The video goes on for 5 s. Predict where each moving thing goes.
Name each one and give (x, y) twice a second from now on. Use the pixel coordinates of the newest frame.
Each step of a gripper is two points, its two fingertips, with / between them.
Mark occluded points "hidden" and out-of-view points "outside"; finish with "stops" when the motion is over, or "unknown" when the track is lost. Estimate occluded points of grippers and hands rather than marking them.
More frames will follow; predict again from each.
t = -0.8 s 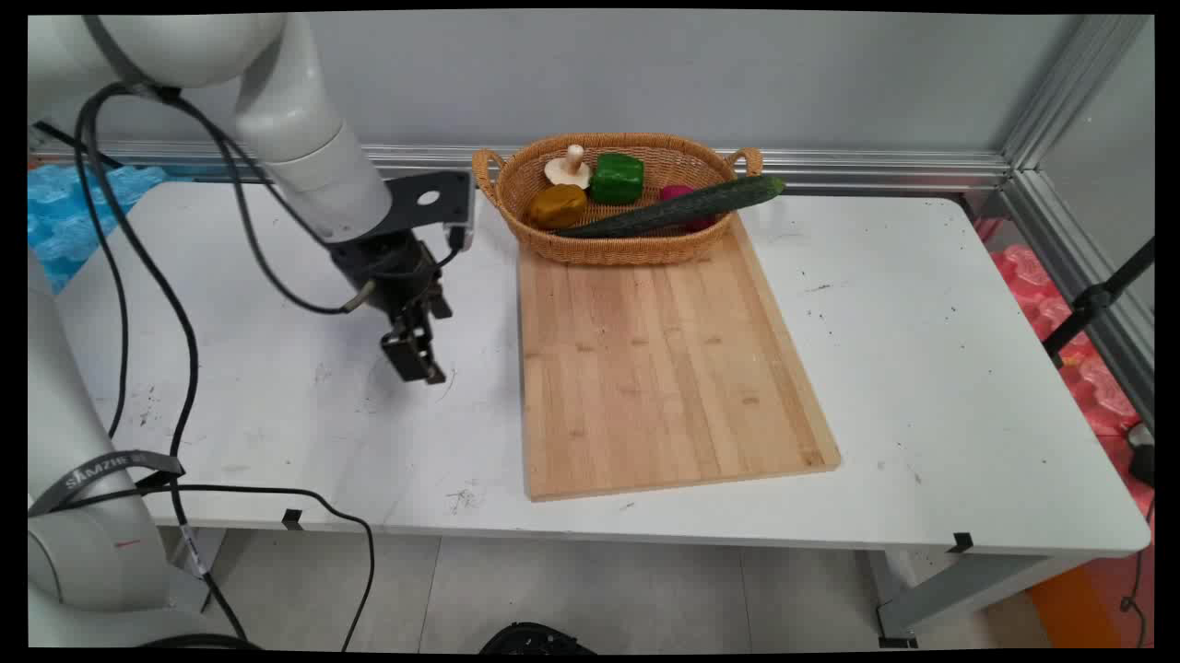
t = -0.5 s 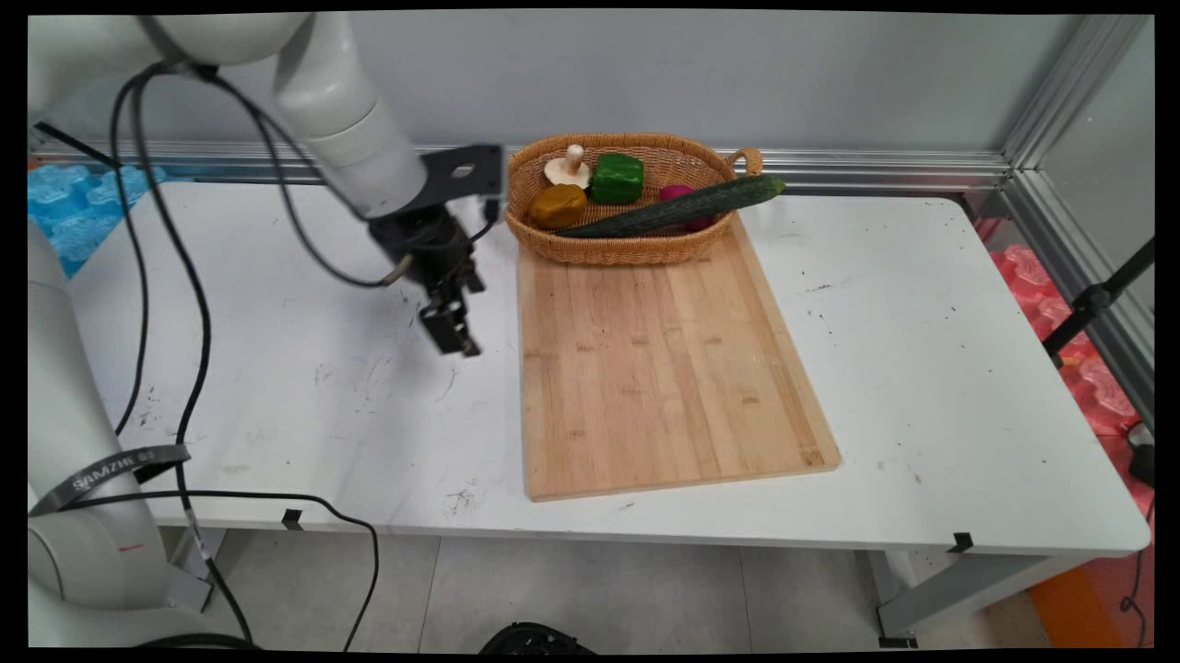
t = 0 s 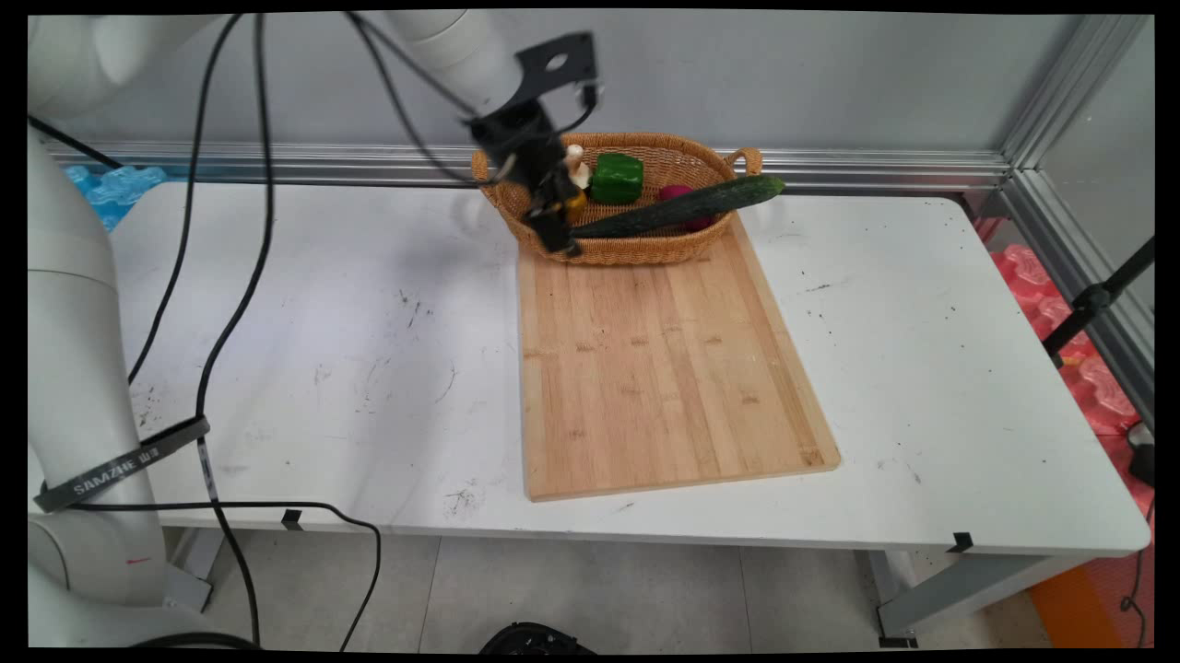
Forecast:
long green cucumber: (677, 210) (677, 210) (677, 210) (677, 210) (674, 207) (672, 203) (686, 181) (721, 156) (752, 184) (731, 271) (709, 329)
black robot gripper: (572, 252)/(573, 193) (605, 240)/(603, 186) (639, 227)/(633, 179) (666, 219)/(657, 177) (668, 221)/(659, 191) (669, 217)/(660, 191) (680, 197)/(673, 171) (714, 174)/(706, 148) (749, 206)/(739, 175) (731, 295)/(722, 258) (711, 353)/(703, 315)

